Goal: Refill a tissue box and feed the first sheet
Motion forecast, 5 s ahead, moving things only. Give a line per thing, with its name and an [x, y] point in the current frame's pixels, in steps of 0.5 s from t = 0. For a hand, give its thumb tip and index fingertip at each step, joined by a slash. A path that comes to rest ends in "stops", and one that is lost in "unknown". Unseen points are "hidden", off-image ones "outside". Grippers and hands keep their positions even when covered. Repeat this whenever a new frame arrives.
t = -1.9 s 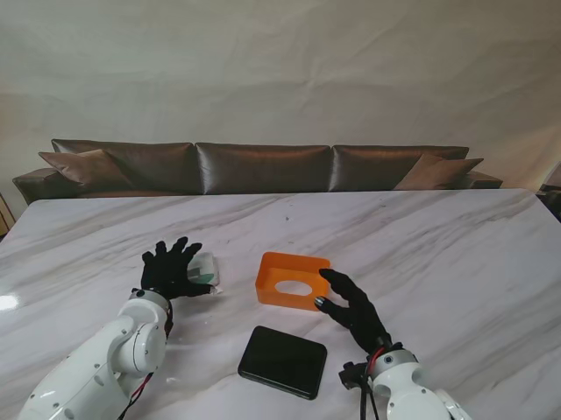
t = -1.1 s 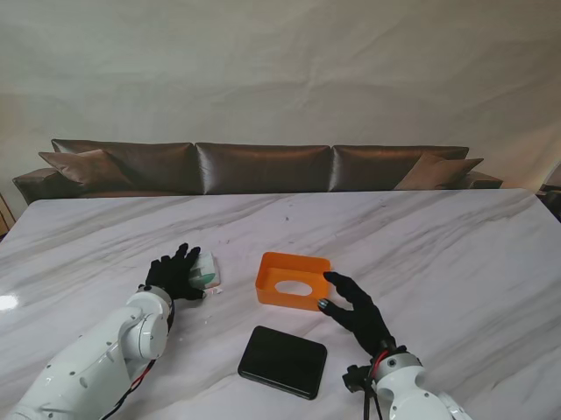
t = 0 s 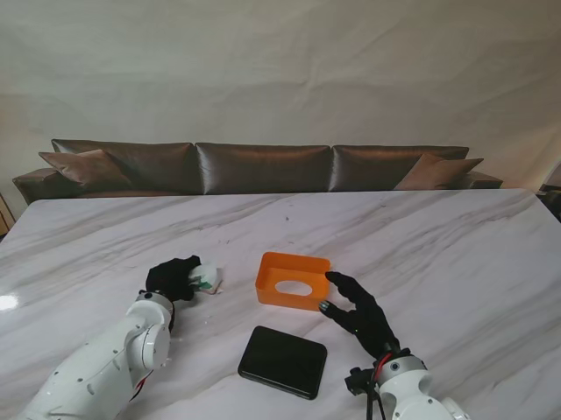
white and green tissue pack: [198, 278] [217, 269] [252, 268] [279, 263] [294, 273] [296, 273] [299, 272] [304, 274] [306, 272] [300, 274] [295, 277]
left robot hand: [199, 283]/[199, 260] [211, 277]/[218, 249] [243, 277]/[254, 249] [271, 273]/[283, 244] [288, 286]/[299, 255] [292, 283]/[302, 254] [293, 274]/[300, 248] [275, 263]/[275, 237] [275, 282]/[270, 269] [283, 282]/[275, 273] [285, 279]/[273, 268]
right robot hand: [320, 304]/[326, 274] [316, 308]/[325, 269] [306, 309]/[308, 258] [300, 305]/[294, 250] [298, 291]/[291, 247] [299, 283]/[301, 252] [302, 274]/[313, 255] [306, 267]/[323, 254] [305, 255]/[326, 250] [301, 257]/[322, 255] [296, 261]/[319, 261]

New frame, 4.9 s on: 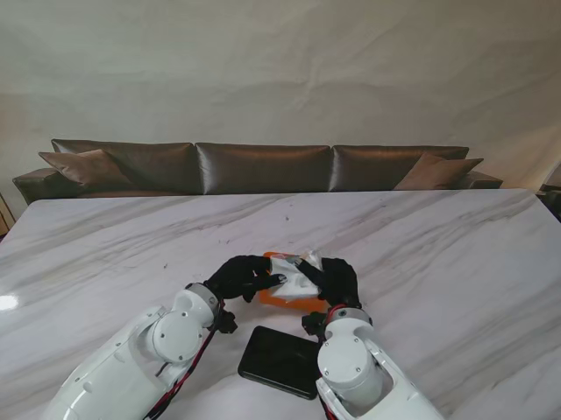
white and green tissue pack: [295, 276] [295, 277] [291, 273] [287, 269] [288, 262] [289, 261] [293, 268] [295, 278] stops
left robot hand: [286, 278]/[273, 268] [280, 282]/[273, 269] [274, 272]/[270, 259] [268, 262]/[266, 250] [269, 255]/[266, 242] [271, 254]/[269, 241] [278, 258]/[274, 245] [283, 260]/[272, 248] [274, 263]/[258, 253] [255, 281]/[241, 276] [252, 286]/[238, 281]
right robot hand: [296, 262]/[319, 261] [295, 260]/[317, 261] [295, 257]/[313, 255] [295, 254]/[309, 249] [305, 254]/[326, 240] [327, 271]/[350, 255] [332, 281]/[353, 267] [330, 288]/[348, 274] [323, 301]/[326, 285] [337, 296]/[320, 288] [334, 294]/[319, 290]

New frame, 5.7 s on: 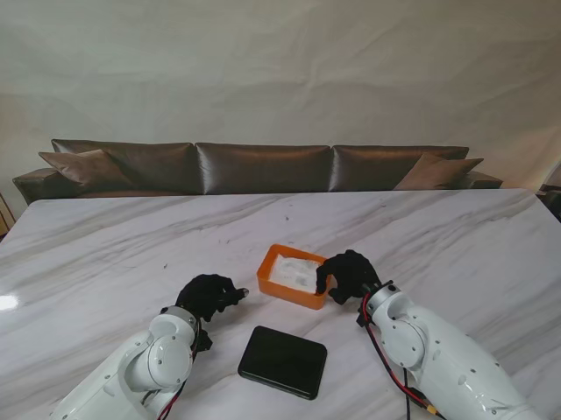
white and green tissue pack: [295, 275] [295, 275] [294, 275] [291, 277] [289, 271] [293, 269] [309, 265] [314, 256] [317, 250] [324, 248] [321, 254]
orange tissue box: [295, 276] [296, 276] [296, 276] [294, 279] [292, 275] [298, 272] [313, 270] [314, 260] [316, 251] [323, 248] [320, 254]
left robot hand: [248, 292]/[234, 289] [246, 292]/[232, 290] [244, 292]/[231, 291] [243, 292]/[230, 291] [241, 291]/[227, 291] [238, 292]/[224, 292] [237, 293]/[224, 293] [238, 293]/[225, 293] [244, 292]/[233, 290] [260, 288]/[257, 282] [280, 282]/[280, 274]
right robot hand: [330, 292]/[318, 292] [327, 296]/[316, 294] [323, 300]/[314, 296] [321, 310]/[311, 298] [318, 308]/[307, 291] [323, 306]/[312, 286] [325, 304]/[322, 280] [323, 295]/[325, 263] [323, 290]/[331, 254] [323, 292]/[339, 254] [318, 300]/[336, 262]

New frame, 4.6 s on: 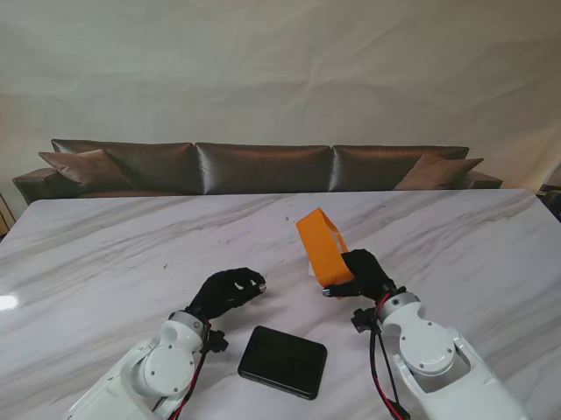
white and green tissue pack: [326, 248] [320, 256] [314, 262] [311, 261] [314, 254] [317, 248] [321, 250] [325, 253] [321, 262] [314, 268] [307, 272]
orange tissue box: [324, 248] [318, 256] [312, 262] [310, 262] [312, 255] [315, 249] [319, 252] [323, 255] [319, 265] [315, 275] [311, 280]
left robot hand: [265, 287]/[264, 280] [285, 280]/[285, 273] [296, 278]/[297, 269] [296, 283]/[297, 271] [298, 291]/[297, 277] [300, 299]/[297, 283] [297, 300]/[293, 288] [294, 302]/[288, 294] [283, 293]/[280, 282] [263, 287]/[259, 273] [258, 286]/[253, 272]
right robot hand: [323, 292]/[341, 255] [316, 303]/[335, 264] [311, 310]/[328, 271] [308, 309]/[324, 270] [308, 302]/[325, 264] [309, 295]/[325, 259] [314, 299]/[329, 262] [319, 302]/[333, 265] [319, 311]/[325, 277] [323, 318]/[320, 289] [332, 317]/[319, 296]

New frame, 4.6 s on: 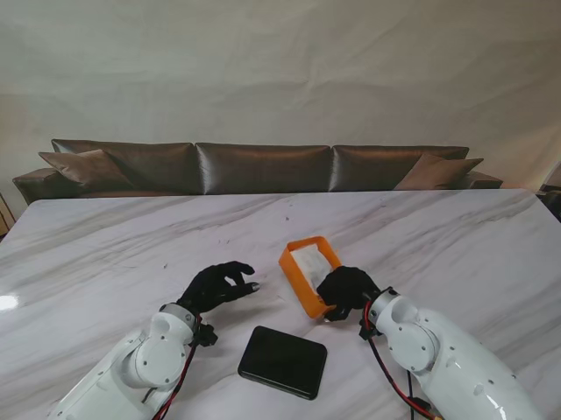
white and green tissue pack: [313, 270] [306, 273] [301, 270] [300, 266] [299, 266] [299, 266] [297, 267] [286, 269] [282, 273] stops
orange tissue box: [314, 276] [311, 280] [307, 277] [305, 273] [304, 272] [304, 272] [303, 273] [290, 273] stops
left robot hand: [259, 286]/[254, 271] [257, 286]/[252, 272] [256, 284]/[251, 270] [252, 270]/[246, 260] [262, 251]/[257, 244] [279, 243]/[274, 240] [283, 252]/[271, 250] [267, 271]/[253, 269] [262, 274]/[248, 273] [259, 277]/[245, 277] [249, 273]/[237, 273]
right robot hand: [324, 318]/[319, 291] [333, 317]/[318, 296] [334, 308]/[317, 294] [327, 305]/[319, 275] [323, 294]/[331, 282] [317, 293]/[335, 296] [313, 283]/[331, 288] [307, 272]/[328, 274] [304, 275]/[324, 276] [310, 275]/[330, 276] [308, 281]/[327, 281]

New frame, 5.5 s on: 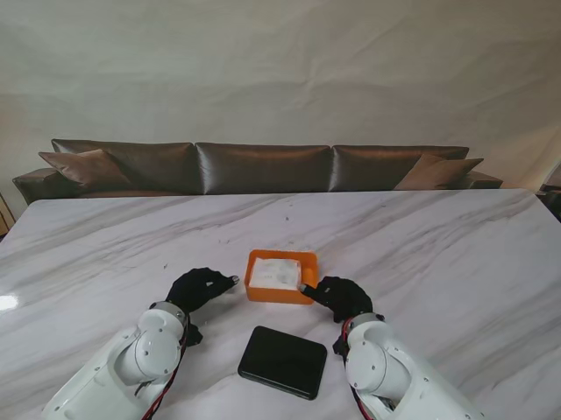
black rectangular lid: [282, 362] [282, 362] [282, 362] [276, 361] [268, 357] [271, 352] [272, 347] [272, 347] [273, 347] [278, 347] [279, 346]
left robot hand: [238, 279]/[225, 278] [232, 294]/[217, 297] [244, 304]/[238, 326] [242, 304]/[243, 327] [237, 301]/[240, 325] [240, 298]/[244, 320] [235, 293]/[240, 314] [222, 288]/[228, 313] [225, 288]/[235, 318] [238, 287]/[246, 317] [241, 284]/[249, 315]
right robot hand: [300, 287]/[318, 286] [316, 295]/[341, 301] [318, 324]/[344, 337] [294, 331]/[320, 344] [283, 321]/[309, 336] [286, 308]/[310, 328] [294, 299]/[315, 323] [309, 297]/[326, 323] [310, 305]/[323, 333] [305, 306]/[318, 334] [303, 305]/[319, 334]

